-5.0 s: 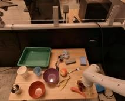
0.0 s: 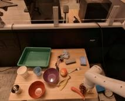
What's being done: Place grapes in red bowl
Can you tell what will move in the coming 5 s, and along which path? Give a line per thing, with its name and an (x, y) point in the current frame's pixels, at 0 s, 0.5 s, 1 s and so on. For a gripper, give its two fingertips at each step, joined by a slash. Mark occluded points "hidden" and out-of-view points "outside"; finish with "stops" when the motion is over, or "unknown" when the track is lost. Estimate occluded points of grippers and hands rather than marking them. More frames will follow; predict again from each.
robot's right gripper: (85, 89)/(85, 89) (85, 89)/(85, 89) (86, 90)/(85, 89) (87, 90)/(86, 89) (87, 90)/(85, 88) (87, 90)/(86, 88) (87, 89)/(86, 88) (87, 88)/(85, 86) (89, 93)/(81, 84) (87, 89)/(83, 84) (83, 86)/(82, 85)

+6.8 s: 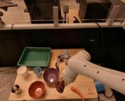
bunch of red grapes: (61, 86) (51, 87) (45, 88) (40, 88) (35, 89) (36, 91) (38, 91) stops
robot's right gripper: (62, 83)/(61, 82) (53, 84)/(52, 83) (46, 84)/(45, 84) (42, 87)/(37, 85) (41, 89)/(27, 83) (42, 89)/(27, 82) (47, 84)/(33, 78) stops

